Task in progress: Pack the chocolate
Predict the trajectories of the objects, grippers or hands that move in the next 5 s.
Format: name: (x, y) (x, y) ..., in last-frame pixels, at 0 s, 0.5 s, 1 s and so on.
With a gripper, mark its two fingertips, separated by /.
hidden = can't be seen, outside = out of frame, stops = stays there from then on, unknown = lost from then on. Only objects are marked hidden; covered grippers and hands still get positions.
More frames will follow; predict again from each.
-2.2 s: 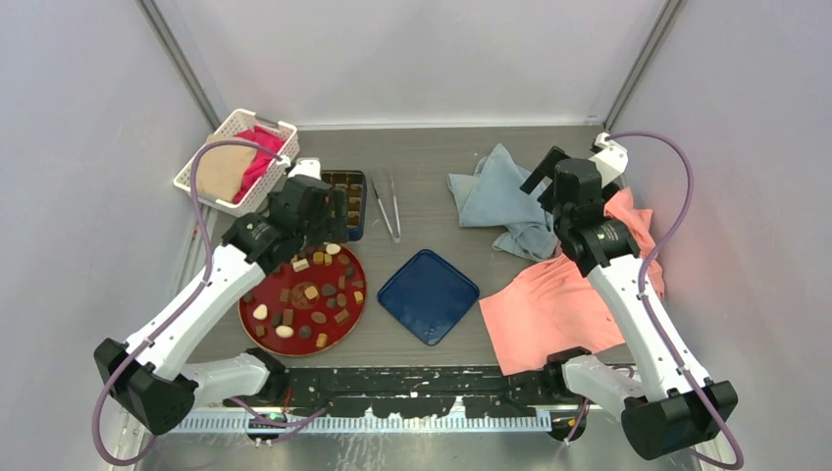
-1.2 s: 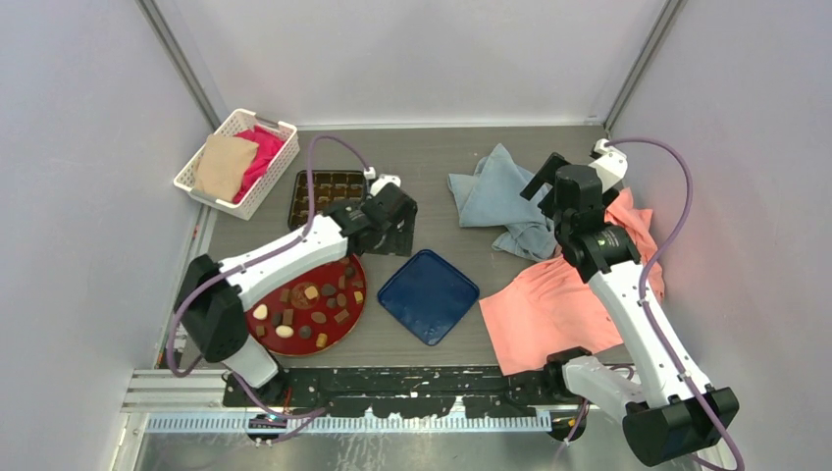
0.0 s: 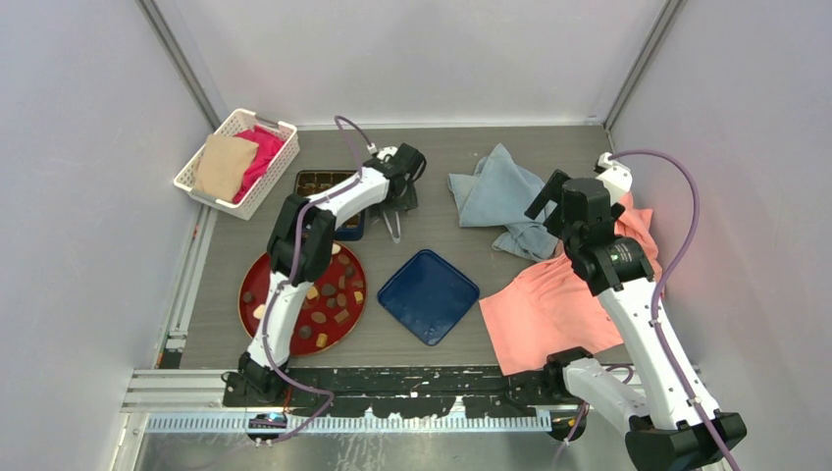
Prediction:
metal tongs: (389, 208) (391, 208) (393, 208) (384, 209) (352, 229) (314, 274) (301, 306) (305, 308) (316, 306) (326, 302) (328, 302)
robot's left gripper: (380, 213)/(405, 208) (387, 206)/(397, 204) (380, 207)/(403, 204) (384, 203)/(390, 203) (355, 205)/(362, 207) (311, 259)/(319, 260) (301, 296)/(309, 296) (301, 296)/(316, 296) (315, 296)/(329, 296) (323, 298)/(340, 299) (323, 302)/(339, 303)
robot's right gripper: (538, 201)/(576, 222) (536, 203)/(574, 225) (534, 204)/(570, 226) (533, 206)/(570, 228) (528, 205)/(564, 227) (521, 199)/(556, 221) (517, 198)/(551, 219) stops

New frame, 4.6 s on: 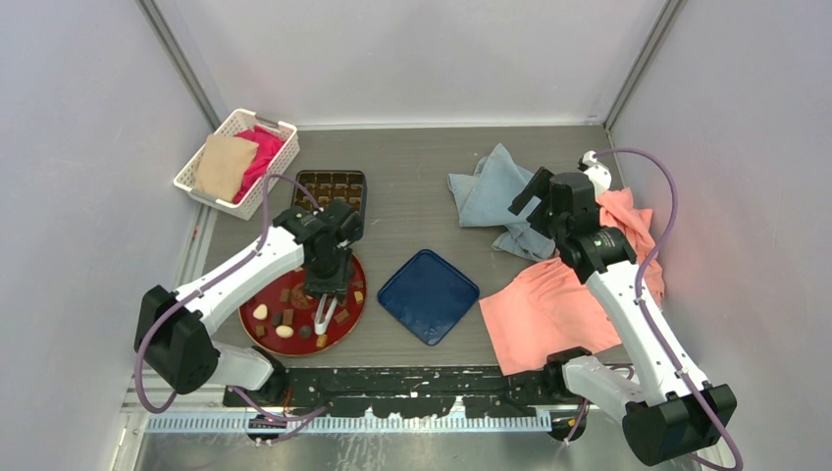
metal tongs: (328, 301) (328, 302) (329, 306) (319, 285) (306, 258) (301, 237) (302, 220) (304, 204) stops
robot's left gripper: (323, 299)/(340, 299) (323, 302)/(339, 303) (326, 307)/(340, 307) (325, 292)/(337, 292) (305, 258)/(318, 257) (301, 222)/(312, 221) (302, 210)/(313, 208) (300, 197)/(310, 195) stops

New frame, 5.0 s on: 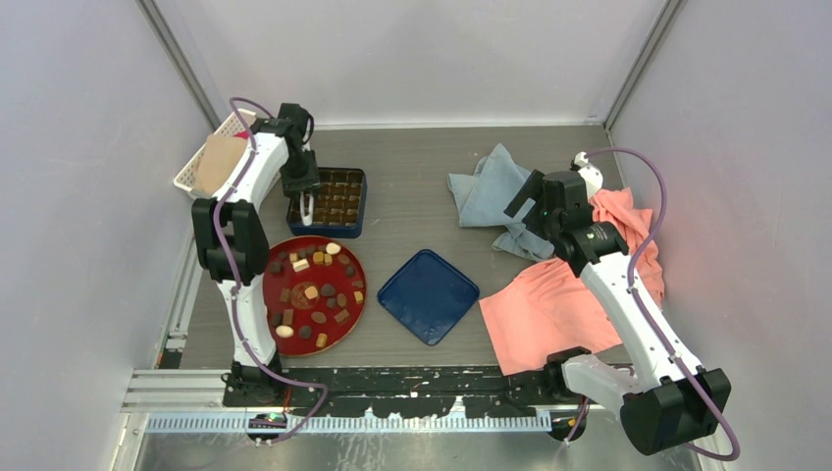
metal tongs: (306, 200) (302, 231) (298, 262) (305, 276) (315, 281) (315, 286) (313, 284) (313, 285) (311, 283) (306, 262) (303, 235)
robot's left gripper: (302, 200)/(315, 198) (296, 183)/(304, 181) (290, 256)/(298, 255) (310, 287)/(319, 286) (314, 287)/(327, 285) (311, 286)/(324, 285) (309, 286)/(324, 284) (310, 288)/(325, 286) (309, 287)/(322, 286) (299, 253)/(313, 252) (296, 229)/(308, 227)

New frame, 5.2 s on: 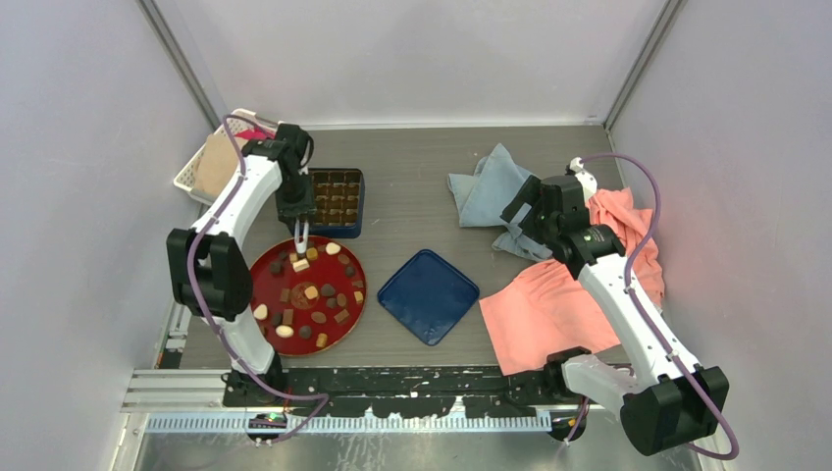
metal tongs: (302, 225) (302, 219) (304, 227) (309, 257) (304, 287) (303, 291) (303, 291) (329, 267) (361, 238) (393, 208) (393, 211)
robot's left gripper: (297, 225)/(309, 224) (297, 215)/(309, 213) (294, 215)/(311, 212) (294, 210)/(308, 208) (285, 239)/(301, 235) (292, 273)/(304, 270) (294, 282)/(301, 280) (293, 281)/(294, 281) (313, 222)/(314, 222) (386, 197)/(387, 197) (379, 196)/(403, 198)

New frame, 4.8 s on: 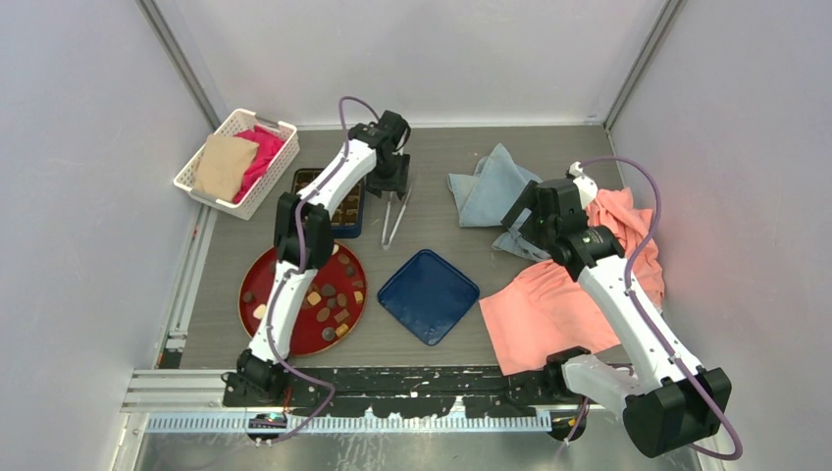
metal tongs: (393, 211) (393, 212) (393, 212) (393, 212) (393, 212) (393, 212) (393, 209) (390, 202) (381, 208) (356, 235) (342, 253)
robot's left gripper: (382, 196)/(401, 198) (376, 202)/(404, 207) (380, 208)/(407, 212) (385, 209)/(406, 211) (384, 210)/(406, 211) (384, 211)/(404, 212) (392, 213)/(396, 213) (398, 184)/(403, 185) (382, 208)/(392, 210) (363, 222)/(373, 225) (303, 274)/(322, 277)

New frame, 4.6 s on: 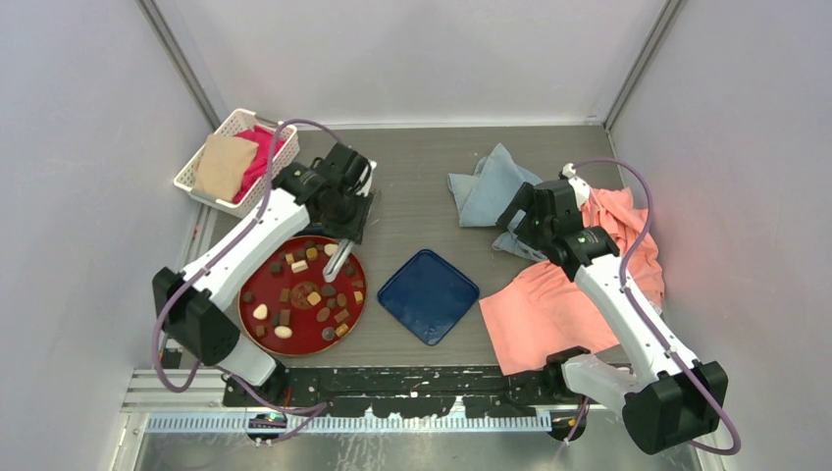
metal tongs: (348, 243) (339, 256) (329, 269) (320, 282) (322, 287) (321, 288) (307, 279) (291, 256) (289, 240) stops
robot's left gripper: (348, 237)/(359, 240) (300, 283)/(318, 285) (311, 284)/(328, 283) (315, 281)/(332, 279) (317, 283)/(334, 281) (319, 285)/(333, 283) (306, 273)/(320, 271) (281, 244)/(295, 241) (289, 236)/(302, 233) stops

